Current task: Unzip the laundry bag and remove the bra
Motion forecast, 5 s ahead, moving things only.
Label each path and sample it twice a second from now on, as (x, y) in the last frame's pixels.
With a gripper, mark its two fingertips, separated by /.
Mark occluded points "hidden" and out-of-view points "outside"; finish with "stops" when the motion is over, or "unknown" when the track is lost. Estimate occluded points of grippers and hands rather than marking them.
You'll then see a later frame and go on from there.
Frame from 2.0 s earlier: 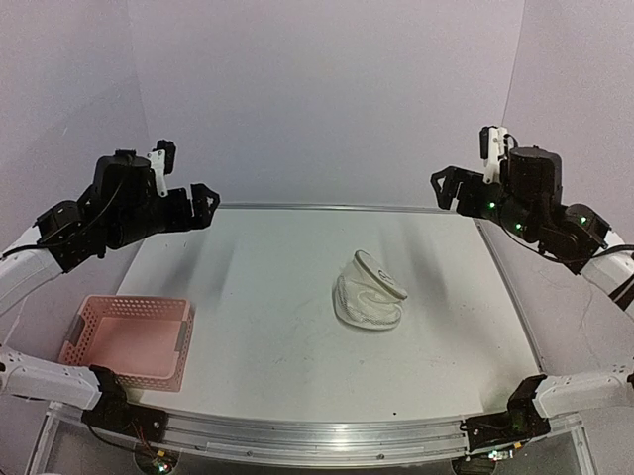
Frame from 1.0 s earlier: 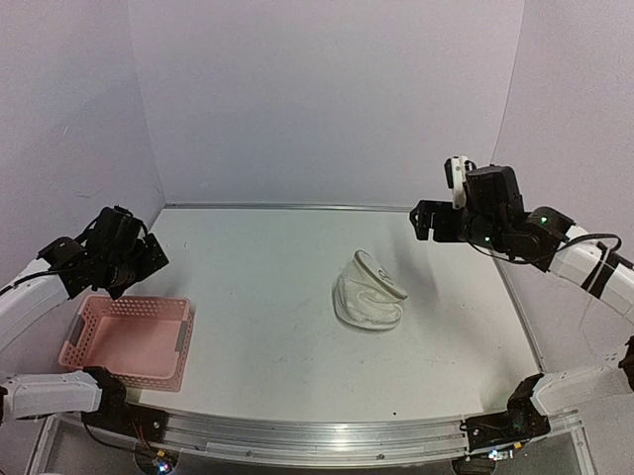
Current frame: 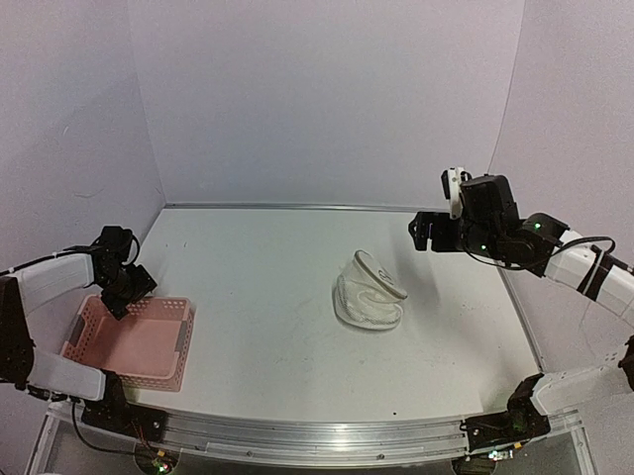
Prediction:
pink plastic basket: (130, 343) (130, 342) (128, 342) (137, 343) (152, 335) (179, 313) (205, 283) (238, 275) (254, 276) (264, 279) (266, 280)
robot's left gripper: (126, 310)/(149, 289) (133, 303)/(145, 293) (140, 301)/(148, 295) (159, 305)/(167, 298) (181, 302)/(191, 296) (212, 286)/(223, 282) (245, 278)/(252, 276) (275, 269)/(277, 269) (306, 282)/(308, 282) (306, 283)/(312, 283) (300, 286)/(317, 284)
robot's right gripper: (410, 228)/(449, 229) (406, 230)/(445, 230) (405, 231)/(444, 231) (407, 230)/(445, 231) (414, 232)/(452, 233) (416, 231)/(454, 233) (418, 231)/(456, 232) (417, 232)/(455, 234) (417, 244)/(455, 245) (419, 248)/(457, 249) (423, 247)/(461, 248)

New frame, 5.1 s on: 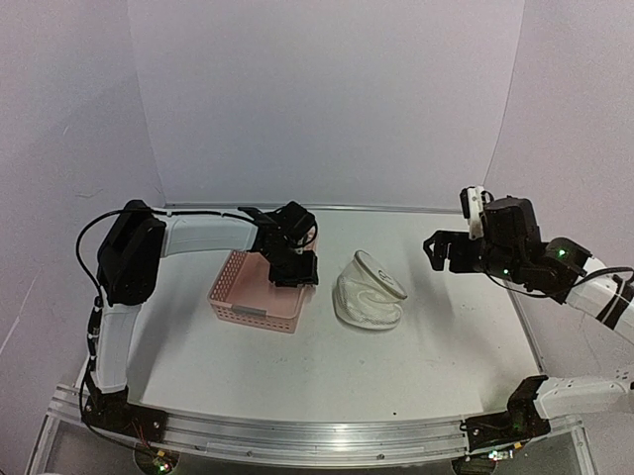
white mesh laundry bag: (369, 294) (369, 294) (369, 294) (370, 295) (375, 296) (370, 297) (353, 283) (358, 274) (358, 272) (365, 269) (362, 256)
robot's left gripper: (297, 285)/(317, 283) (303, 234)/(332, 228) (342, 256)/(373, 247) (355, 270)/(378, 263) (366, 272)/(371, 270) (363, 276)/(365, 276) (355, 257)/(356, 257) (345, 236)/(346, 236) (339, 238)/(340, 238) (330, 238)/(334, 235) (293, 253)/(307, 241)
robot's right gripper: (425, 245)/(463, 247) (433, 243)/(472, 245) (441, 237)/(480, 241) (441, 247)/(479, 250) (444, 248)/(482, 252) (441, 251)/(478, 254) (416, 270)/(450, 266) (397, 262)/(419, 255) (387, 246)/(390, 245) (387, 248)/(387, 248) (380, 231)/(381, 232)

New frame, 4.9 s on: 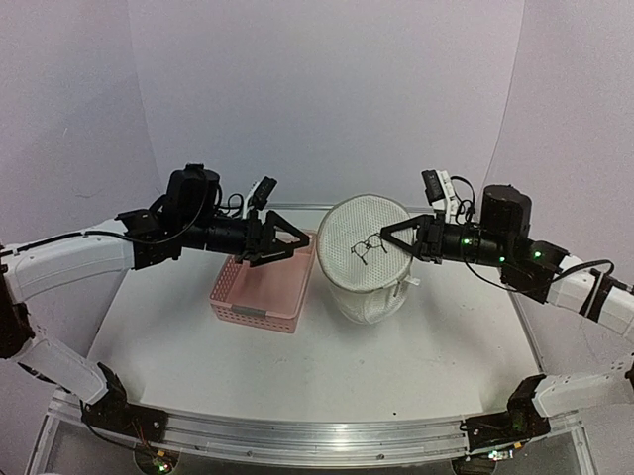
white mesh laundry bag: (367, 258) (343, 247) (321, 238) (313, 241) (313, 250) (302, 253) (289, 257) stops
robot's left gripper: (293, 251)/(308, 241) (286, 253)/(293, 233) (293, 248)/(294, 227) (297, 243)/(297, 232) (298, 239)/(298, 238) (292, 234)/(292, 233) (287, 238)/(287, 238) stops
robot's right gripper: (381, 233)/(382, 233) (357, 217)/(358, 218) (332, 212)/(332, 212) (320, 213)/(320, 214) (329, 216)/(334, 228) (354, 241)/(366, 254) (309, 254)/(324, 265) (298, 265)/(313, 273) (297, 267)/(309, 273) (300, 269)/(305, 271) (305, 270)/(306, 271)

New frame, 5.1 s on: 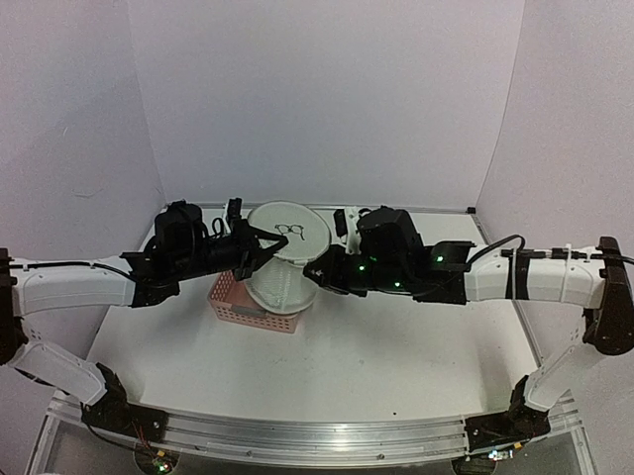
white mesh laundry bag: (287, 257) (299, 257) (310, 256) (323, 262) (344, 279) (362, 293) (361, 307) (351, 306) stops
robot's left gripper: (285, 240)/(285, 239) (291, 243)/(291, 242) (301, 244)/(301, 244) (309, 258)/(309, 257) (336, 271)/(337, 270) (343, 284)/(344, 283) (320, 264)/(332, 256) (313, 285)/(329, 275) (309, 303)/(324, 285) (324, 315)/(338, 299) (339, 301)/(339, 301)
robot's right gripper: (307, 271)/(308, 271) (333, 271)/(334, 272) (358, 272)/(359, 272) (383, 261)/(384, 260) (399, 293)/(399, 292) (404, 312)/(404, 311) (399, 317)/(400, 317) (367, 315)/(368, 315) (340, 314)/(342, 315) (337, 317)/(338, 317) (343, 328)/(344, 328)

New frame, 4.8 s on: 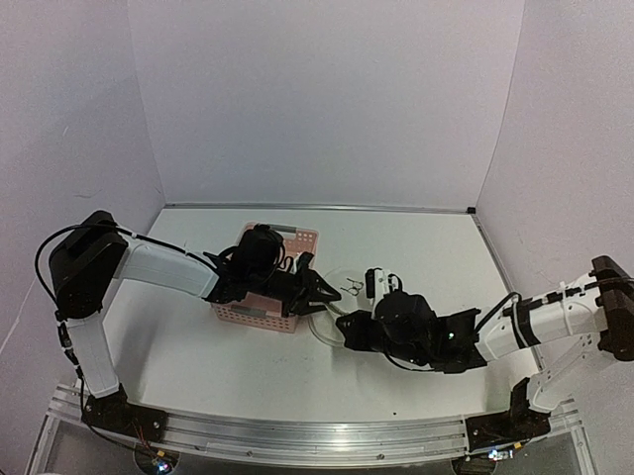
white mesh laundry bag: (349, 307) (352, 307) (356, 308) (359, 308) (359, 308) (345, 301) (332, 297) stops
robot's left gripper: (335, 304)/(340, 298) (339, 304)/(339, 303) (342, 305)/(343, 305) (348, 302)/(349, 302) (344, 297)/(345, 297) (332, 271)/(335, 270) (304, 264)/(321, 260) (282, 259)/(304, 252) (288, 306)/(308, 291) (304, 308)/(322, 290) (305, 314)/(323, 296)
robot's right gripper: (339, 322)/(340, 322) (359, 335)/(360, 335) (395, 327)/(396, 327) (407, 317)/(408, 317) (397, 333)/(398, 333) (349, 337)/(351, 337) (329, 321)/(330, 321) stops

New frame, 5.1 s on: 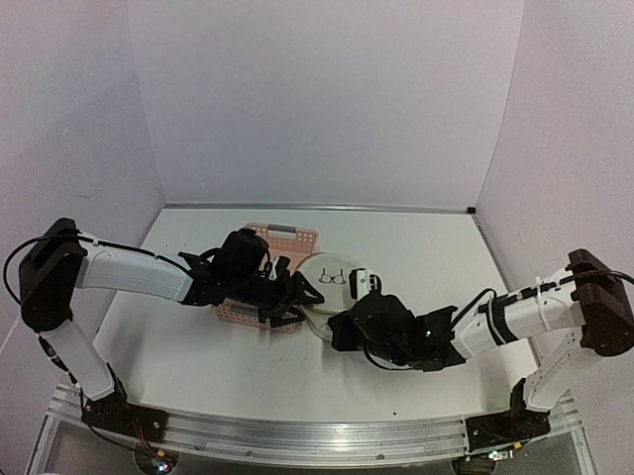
white mesh laundry bag: (333, 296) (339, 296) (348, 296) (358, 291) (364, 291) (362, 298) (354, 295) (352, 294) (353, 294) (358, 294) (360, 297)
robot's left gripper: (305, 316)/(323, 300) (321, 300)/(325, 297) (333, 292)/(334, 292) (349, 283)/(349, 282) (349, 283)/(351, 282) (331, 261)/(343, 255) (306, 267)/(328, 258) (308, 305)/(331, 287) (319, 309)/(340, 290) (334, 296)/(341, 288) (341, 295)/(342, 294)
robot's right gripper: (331, 322)/(332, 322) (335, 325)/(336, 325) (366, 321)/(367, 321) (403, 303)/(404, 303) (397, 325)/(398, 325) (367, 327)/(368, 327) (347, 311)/(348, 311) (342, 311)/(343, 311) (340, 310)/(342, 310) (345, 318)/(346, 318) (357, 319)/(358, 319)

